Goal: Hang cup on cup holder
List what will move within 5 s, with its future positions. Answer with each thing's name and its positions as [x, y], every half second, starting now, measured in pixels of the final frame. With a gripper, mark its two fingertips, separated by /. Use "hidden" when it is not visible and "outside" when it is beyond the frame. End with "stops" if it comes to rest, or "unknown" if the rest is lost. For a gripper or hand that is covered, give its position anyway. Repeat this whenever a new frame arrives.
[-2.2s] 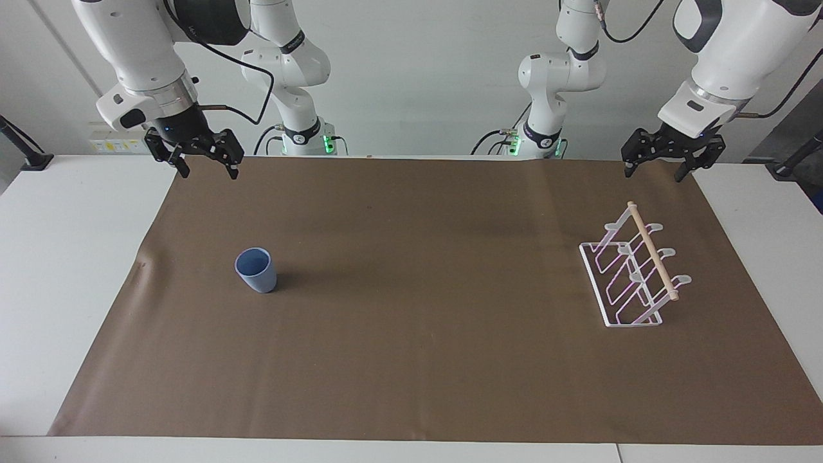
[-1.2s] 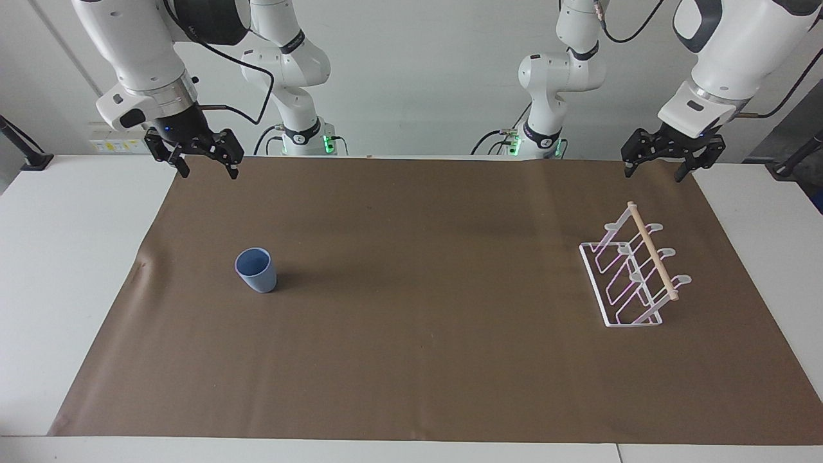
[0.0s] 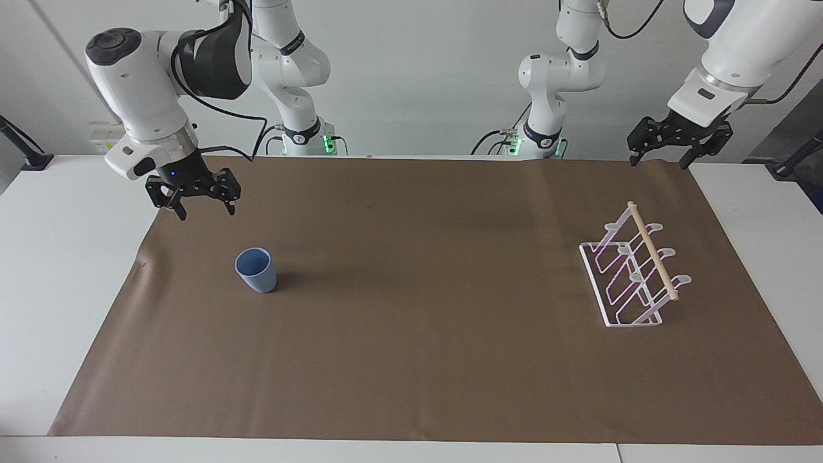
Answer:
blue cup: [256, 270] [256, 270] [256, 270] [255, 271] [259, 268] [269, 262] [296, 248] [323, 236] [354, 222] [394, 208] [417, 204]
robot's left gripper: [636, 162]/[682, 164] [643, 160]/[689, 159] [635, 163]/[680, 161] [633, 163]/[677, 161] [632, 170]/[677, 168] [632, 172]/[677, 171] [626, 173]/[670, 172] [596, 181]/[625, 170] [563, 202]/[571, 176] [520, 225]/[510, 187] [477, 222]/[469, 184]
robot's right gripper: [185, 216]/[230, 211] [197, 262]/[238, 251] [210, 276]/[249, 266] [221, 277]/[246, 271] [238, 274]/[240, 274] [247, 264]/[249, 264] [276, 253]/[278, 253] [312, 234]/[313, 233] [353, 223]/[354, 222] [372, 216]/[373, 215] [400, 213]/[400, 212]

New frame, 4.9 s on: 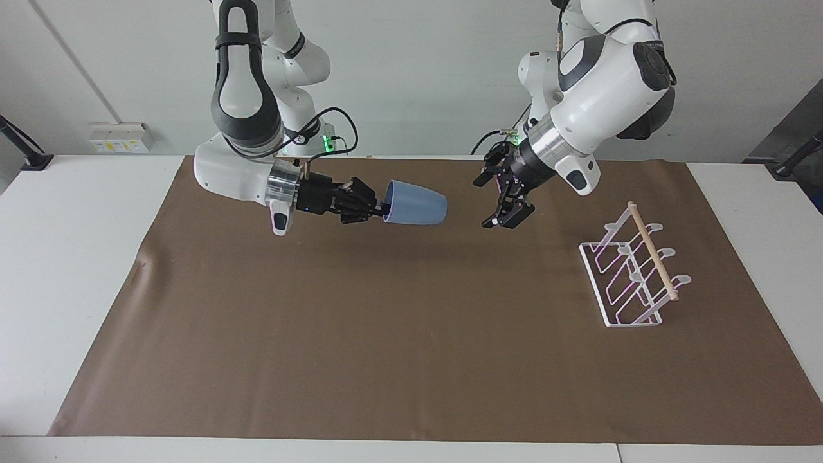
blue cup: [415, 203] [423, 206] [422, 206] [422, 206] [421, 206] [421, 207] [428, 212] [443, 222] [471, 232] [544, 250] [577, 246]
robot's left gripper: [489, 225]/[480, 187] [454, 220]/[448, 183] [444, 227]/[435, 191] [438, 229]/[430, 193] [435, 228]/[428, 201] [436, 229]/[429, 203] [443, 234]/[437, 209] [460, 244]/[454, 219] [506, 260]/[502, 237] [571, 265]/[569, 242] [634, 259]/[632, 235]
robot's right gripper: [391, 213]/[392, 212] [401, 215]/[402, 213] [400, 215]/[401, 214] [400, 215]/[401, 214] [400, 215]/[400, 214] [400, 216]/[401, 214] [399, 217]/[401, 214] [373, 230]/[385, 211] [319, 246]/[339, 230] [272, 258]/[307, 244] [234, 253]/[276, 246]

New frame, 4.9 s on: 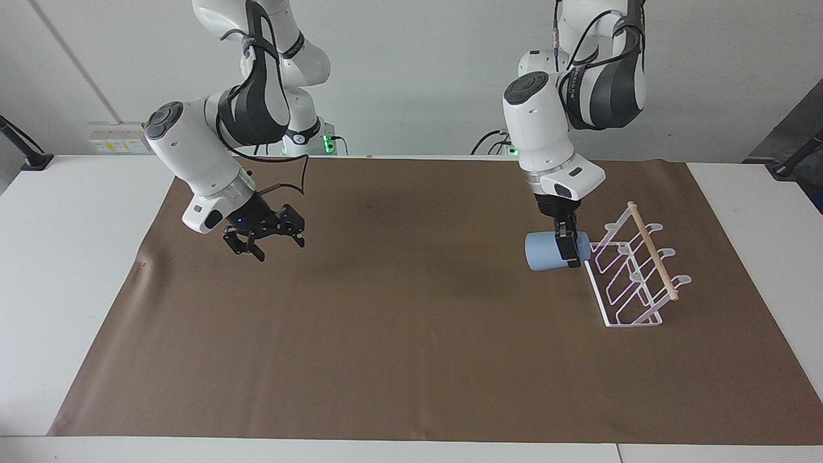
blue cup: [557, 250] [635, 237] [649, 238] [649, 267] [650, 270] [640, 275] [620, 290] stops
robot's left gripper: [621, 263]/[620, 240] [661, 245]/[657, 220] [687, 242]/[681, 217] [672, 279]/[665, 251] [674, 280]/[666, 253] [664, 283]/[656, 251] [661, 284]/[653, 249] [640, 266]/[643, 229] [606, 258]/[633, 226] [613, 229]/[655, 213] [615, 205]/[660, 201]
robot's right gripper: [241, 256]/[282, 248] [213, 229]/[258, 223] [195, 176]/[241, 177] [187, 169]/[231, 172] stops

